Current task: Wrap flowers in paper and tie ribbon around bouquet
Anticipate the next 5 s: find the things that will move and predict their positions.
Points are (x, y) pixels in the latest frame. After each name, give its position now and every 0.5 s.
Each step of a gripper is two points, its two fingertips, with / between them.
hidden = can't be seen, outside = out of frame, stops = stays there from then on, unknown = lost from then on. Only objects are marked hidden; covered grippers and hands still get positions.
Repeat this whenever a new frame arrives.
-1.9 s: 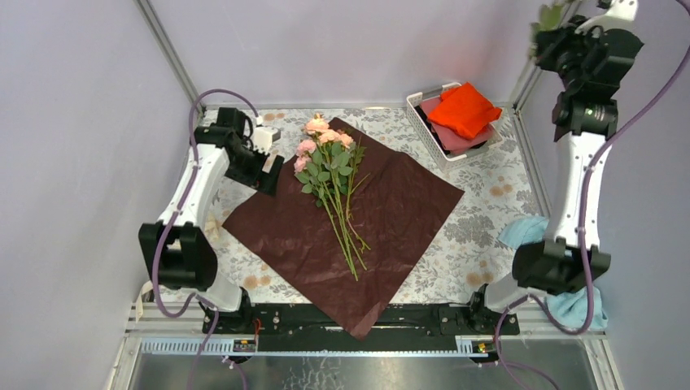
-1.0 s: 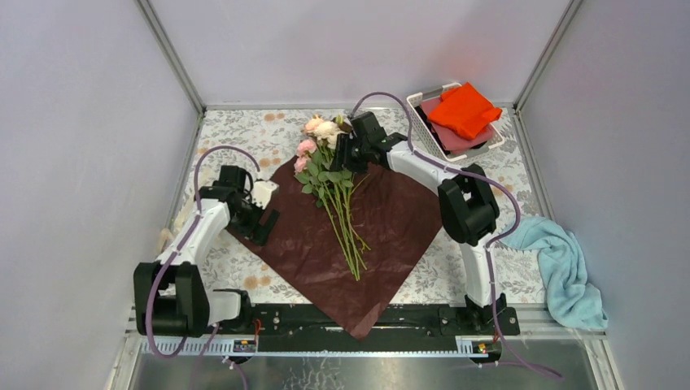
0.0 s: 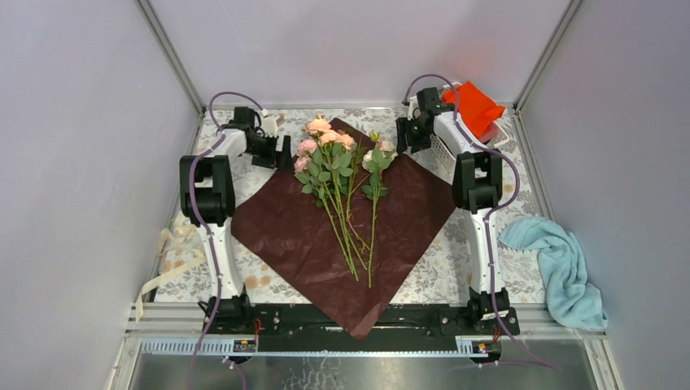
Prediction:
brown and red wrapping paper: (344, 225) (346, 227) (347, 210) stops
bunch of pink roses: (332, 186) (335, 191) (337, 174) stops
white rose: (376, 197) (376, 201) (376, 185) (376, 180) (376, 180) (374, 169) (369, 160) (365, 169) stops
robot's left gripper: (271, 166)/(291, 168) (294, 175)/(294, 175) (294, 149)/(294, 149) (265, 134)/(288, 138) (254, 175)/(278, 186) (257, 196)/(280, 209) (262, 199)/(284, 210) (261, 199)/(282, 215) (289, 229)/(293, 261) (331, 270)/(320, 301) (344, 272)/(331, 301)
robot's right gripper: (397, 154)/(410, 153) (398, 164)/(398, 164) (404, 145)/(404, 145) (412, 126)/(433, 129) (361, 174)/(377, 174) (377, 177)/(377, 177) (361, 140)/(361, 140) (349, 166)/(369, 166) (368, 201)/(387, 197) (395, 253)/(413, 254) (392, 266)/(408, 270)

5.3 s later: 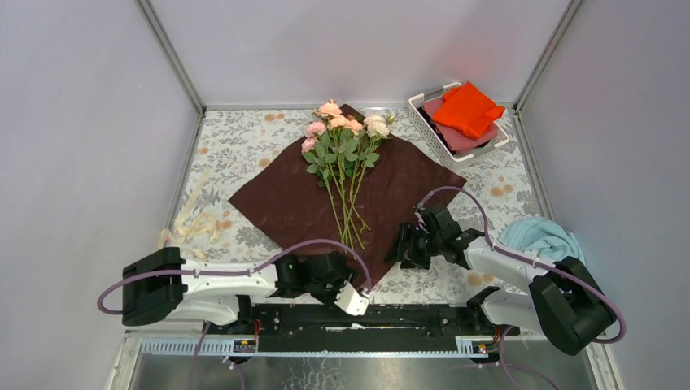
brown and red wrapping paper: (347, 205) (347, 198) (347, 192) stops
robot's left gripper: (342, 270)/(335, 289) (339, 277)/(339, 277) (336, 253)/(336, 253) (337, 255)/(337, 255) (329, 240)/(332, 267) (300, 234)/(305, 264) (314, 226)/(321, 254) (330, 236)/(335, 265) (337, 243)/(337, 243) (334, 240)/(334, 240) (339, 235)/(339, 235)
robot's right gripper: (385, 260)/(400, 266) (386, 246)/(401, 247) (379, 240)/(390, 223) (374, 257)/(377, 233) (368, 246)/(368, 246) (362, 239)/(362, 239) (363, 240)/(363, 240) (365, 239)/(365, 239) (366, 239)/(366, 239) (375, 239)/(378, 237) (368, 238)/(368, 238)

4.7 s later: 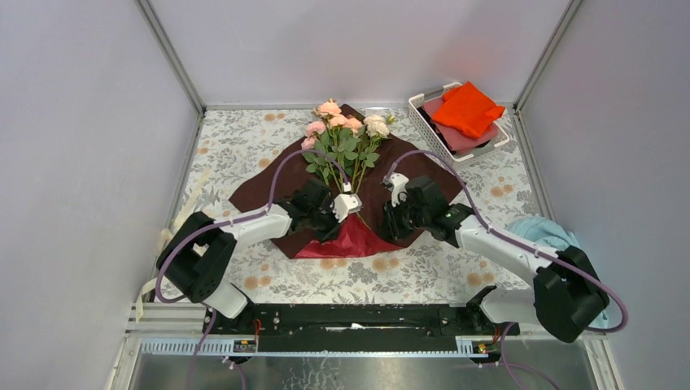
robot's left gripper: (338, 237)/(338, 237) (338, 235)/(338, 235) (331, 204)/(342, 222) (337, 249)/(337, 249) (311, 257)/(311, 257) (294, 250)/(294, 251) (337, 238)/(337, 238) (338, 236)/(338, 236) (339, 236)/(339, 236) (344, 227)/(345, 229) (359, 229)/(361, 232)
robot's right gripper: (378, 234)/(381, 232) (371, 245)/(371, 245) (373, 246)/(373, 246) (372, 245)/(372, 245) (372, 245)/(372, 245) (373, 245)/(373, 245) (373, 245)/(373, 245) (397, 249)/(397, 249) (399, 250)/(412, 256) (390, 248)/(396, 252) (397, 247)/(401, 249)

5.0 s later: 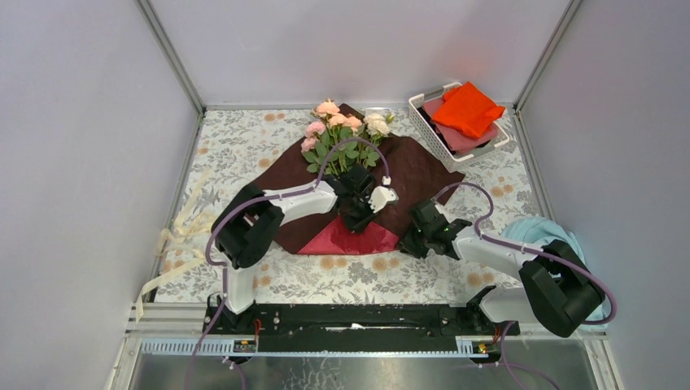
brown and red wrapping paper: (348, 186) (348, 185) (348, 185) (348, 184) (348, 184) (348, 184) (348, 181) (348, 184) (346, 187) (340, 188) (332, 188)
robot's left gripper: (359, 228)/(361, 231) (359, 226)/(361, 230) (359, 226)/(361, 229) (361, 222)/(363, 225) (362, 223)/(364, 226) (362, 223)/(364, 226) (363, 218)/(366, 223) (343, 201)/(356, 218) (334, 222)/(340, 230) (341, 230)/(341, 230) (343, 227)/(343, 227)
robot's right gripper: (397, 246)/(401, 249) (399, 240)/(411, 250) (401, 243)/(401, 243) (392, 228)/(392, 228) (388, 244)/(403, 253) (389, 240)/(390, 241) (391, 231)/(391, 231) (393, 230)/(393, 230) (387, 238)/(387, 238) (383, 235)/(383, 235) (357, 242)/(357, 242)

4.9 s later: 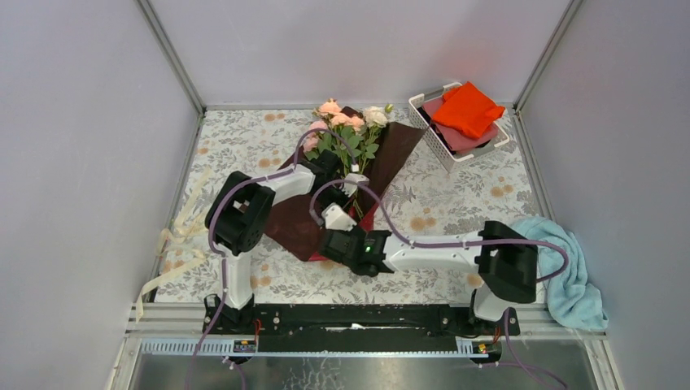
brown and red wrapping paper: (332, 189) (329, 186) (327, 186) (325, 186) (321, 187) (319, 189) (318, 192) (317, 194) (317, 195) (319, 203) (322, 211)
bunch of pink roses: (335, 169) (335, 168) (335, 168) (335, 168) (335, 168) (335, 168) (335, 169) (335, 169) (335, 169) (338, 176) (340, 183)
robot's left gripper: (343, 227)/(343, 227) (340, 222)/(343, 224) (313, 179)/(327, 189) (346, 179)/(359, 199) (370, 178)/(382, 200) (358, 183)/(358, 183) (316, 191)/(316, 191) (319, 194)/(319, 194) (319, 194)/(319, 194) (316, 195)/(316, 195) (322, 211)/(322, 211)
robot's right gripper: (362, 240)/(362, 240) (343, 249)/(343, 249) (343, 252)/(343, 252) (339, 250)/(339, 250) (339, 250)/(339, 250) (339, 250)/(339, 250) (341, 251)/(341, 251) (332, 262)/(340, 242) (353, 232)/(370, 226) (365, 244)/(365, 244) (375, 262)/(384, 263)

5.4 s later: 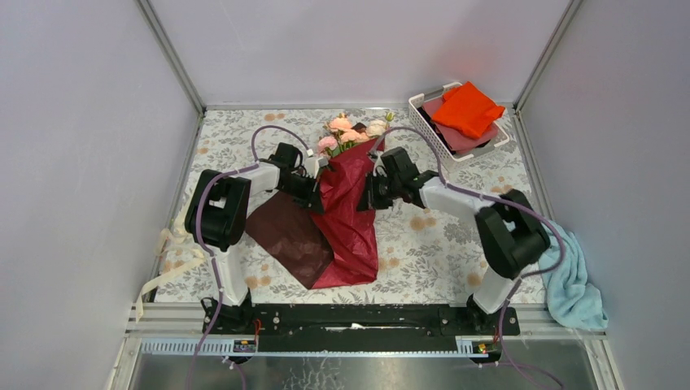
robot's left gripper: (323, 211)/(323, 211) (324, 203)/(324, 203) (311, 188)/(323, 192) (332, 175)/(338, 182) (342, 270)/(341, 278) (331, 275)/(329, 282) (339, 261)/(338, 265) (339, 261)/(338, 265) (338, 258)/(337, 264) (283, 189)/(299, 206) (238, 211)/(262, 216)
robot's right gripper: (358, 209)/(358, 209) (396, 211)/(396, 211) (361, 247)/(361, 247) (362, 247)/(362, 247) (357, 249)/(357, 249) (357, 249)/(357, 249) (357, 248)/(357, 248) (365, 218)/(386, 223) (359, 228)/(363, 229) (359, 233)/(359, 233) (365, 233)/(365, 233)

